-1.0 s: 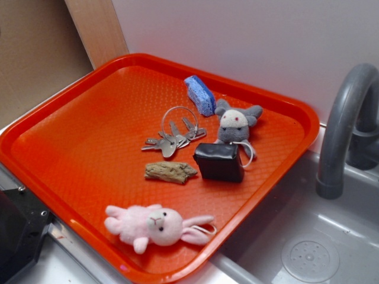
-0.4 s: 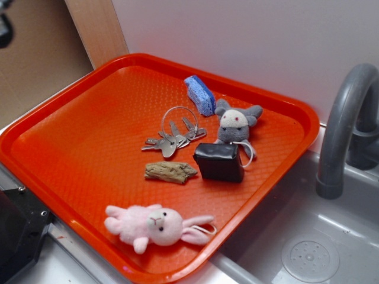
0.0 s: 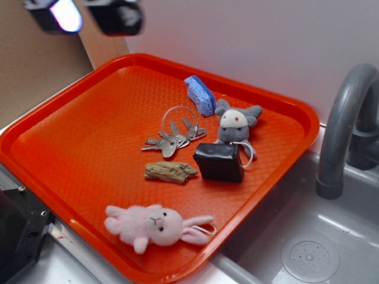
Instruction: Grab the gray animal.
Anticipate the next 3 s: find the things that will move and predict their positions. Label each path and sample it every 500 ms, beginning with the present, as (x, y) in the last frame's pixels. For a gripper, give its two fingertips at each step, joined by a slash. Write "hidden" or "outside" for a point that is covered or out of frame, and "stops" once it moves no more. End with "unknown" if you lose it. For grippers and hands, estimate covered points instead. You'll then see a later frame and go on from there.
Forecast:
gray plush animal: (236, 125) (236, 125) (236, 125) (240, 124) (219, 114) (155, 41) (81, 3)
robot's right gripper: (81, 27)/(125, 25) (172, 48)/(225, 44) (219, 91)/(268, 90) (233, 125)/(267, 129) (221, 110)/(252, 117) (170, 38)/(199, 45) outside

